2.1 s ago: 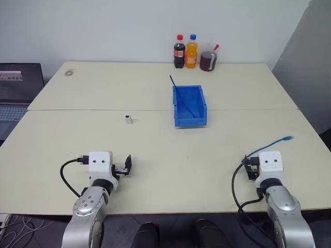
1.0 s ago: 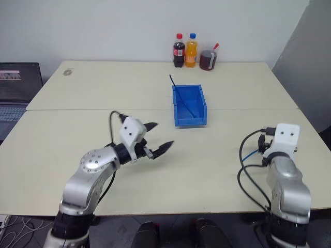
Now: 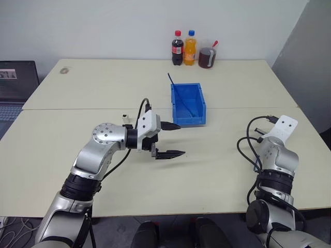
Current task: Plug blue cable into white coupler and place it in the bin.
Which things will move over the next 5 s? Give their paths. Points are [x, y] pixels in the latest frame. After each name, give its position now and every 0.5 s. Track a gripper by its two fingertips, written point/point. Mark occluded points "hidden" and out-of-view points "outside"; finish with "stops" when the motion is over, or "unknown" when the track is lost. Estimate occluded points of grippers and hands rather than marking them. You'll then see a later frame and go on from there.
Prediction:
blue ethernet cable: [267, 148] [258, 146] [211, 143] [183, 159] [185, 163] [186, 163] [186, 163] [187, 163] [187, 163] [188, 156] [193, 141]
left gripper: [181, 128]/[186, 152] [171, 137]/[177, 161] [135, 170]/[153, 186] [125, 180]/[150, 189] [127, 172]/[152, 183] [135, 165]/[153, 180] [143, 156]/[153, 175] [152, 147]/[153, 171] [156, 157]/[155, 170] [155, 160]/[156, 164] [160, 155]/[162, 158]
right gripper: [270, 136]/[280, 142] [259, 137]/[262, 139] [195, 138]/[195, 136] [167, 160]/[168, 157] [172, 167]/[171, 162] [180, 165]/[182, 155] [189, 162]/[195, 149] [198, 160]/[208, 143] [204, 159]/[216, 145] [203, 160]/[215, 145] [199, 159]/[208, 146]

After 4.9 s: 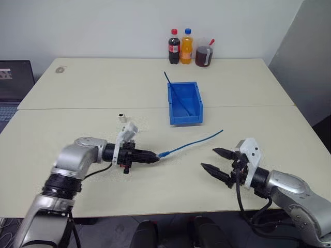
blue ethernet cable: [189, 144] [206, 128] [208, 118] [209, 117] [219, 111] [220, 110] [220, 108] [219, 103] [216, 104] [215, 105] [218, 102]
left gripper: [158, 156]/[160, 159] [168, 151]/[170, 154] [175, 149]/[176, 151] [176, 149]/[178, 151] [182, 152]/[183, 154] [178, 150]/[183, 162] [172, 126]/[184, 146] [176, 128]/[186, 146] [182, 136]/[184, 139] [183, 137]/[183, 138] [176, 138]/[177, 140]
right gripper: [201, 164]/[212, 149] [191, 141]/[193, 133] [180, 146]/[181, 136] [177, 144]/[178, 139] [181, 144]/[182, 141] [184, 141]/[186, 138] [184, 135]/[185, 133] [183, 131]/[184, 129] [182, 133]/[183, 131] [180, 134]/[182, 132] [184, 129]/[185, 127]

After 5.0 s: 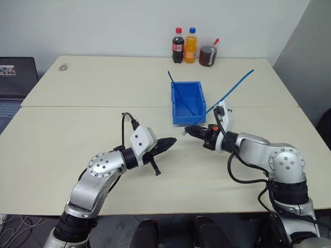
blue ethernet cable: [218, 102] [214, 103] [211, 103] [209, 103] [209, 102] [207, 103] [207, 103] [208, 105] [207, 101] [201, 101] [201, 109]
left gripper: [176, 138]/[177, 140] [175, 132]/[182, 142] [173, 127]/[184, 147] [175, 132]/[183, 145] [175, 135]/[179, 139] [175, 132]/[182, 142] [175, 134]/[180, 141] [176, 136]/[180, 141] [183, 138]/[187, 141] [185, 143]/[188, 146] [186, 150]/[189, 153]
right gripper: [184, 129]/[185, 127] [180, 131]/[181, 129] [177, 132]/[178, 130] [175, 133]/[176, 131] [175, 133]/[176, 131] [174, 134]/[175, 132] [174, 134]/[175, 132] [173, 135]/[174, 133] [180, 137]/[182, 133] [187, 138]/[189, 135] [186, 137]/[187, 135]

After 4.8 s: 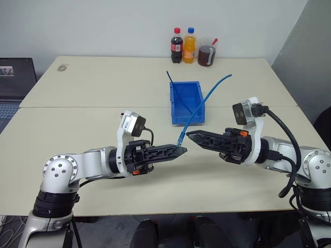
blue ethernet cable: [200, 106] [203, 112] [206, 118] [205, 116] [209, 108] [209, 105] [209, 105] [210, 106] [210, 106] [202, 111] [194, 112]
white coupler: [124, 117] [124, 117] [124, 117] [123, 117] [125, 116] [125, 117] [125, 116] [125, 116] [126, 117] [149, 143] [165, 161]
left gripper: [185, 148]/[188, 150] [187, 153]/[190, 156] [189, 159]/[192, 161] [169, 181]/[170, 192] [117, 144]/[134, 153] [108, 126]/[129, 127] [114, 119]/[135, 120] [120, 115]/[135, 117] [124, 115]/[133, 117] [152, 141]/[156, 147] [171, 160]/[171, 168]
right gripper: [186, 135]/[187, 133] [184, 141]/[186, 139] [183, 148]/[184, 145] [182, 144]/[184, 141] [182, 134]/[184, 132] [181, 130]/[183, 128] [182, 129]/[183, 127] [183, 130]/[184, 128] [183, 131]/[184, 129] [178, 143]/[179, 140] [171, 150]/[172, 147]

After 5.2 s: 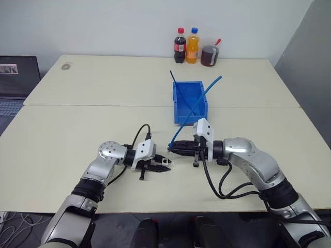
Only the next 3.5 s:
blue ethernet cable: [192, 111] [189, 119] [187, 126] [181, 126] [174, 127] [170, 127] [176, 129] [197, 110]
white coupler: [165, 162] [165, 162] [165, 162] [165, 163] [164, 163] [163, 164] [162, 163] [175, 150]
left gripper: [172, 162]/[171, 169] [172, 162]/[171, 169] [172, 162]/[172, 169] [171, 163]/[171, 170] [170, 163]/[170, 170] [170, 163]/[170, 171] [169, 163]/[169, 170] [164, 139]/[170, 160]
right gripper: [168, 149]/[169, 146] [167, 154]/[168, 150] [166, 159]/[167, 154] [164, 160]/[165, 155] [162, 162]/[163, 156] [161, 162]/[162, 157] [160, 162]/[161, 157] [177, 141]/[178, 137]

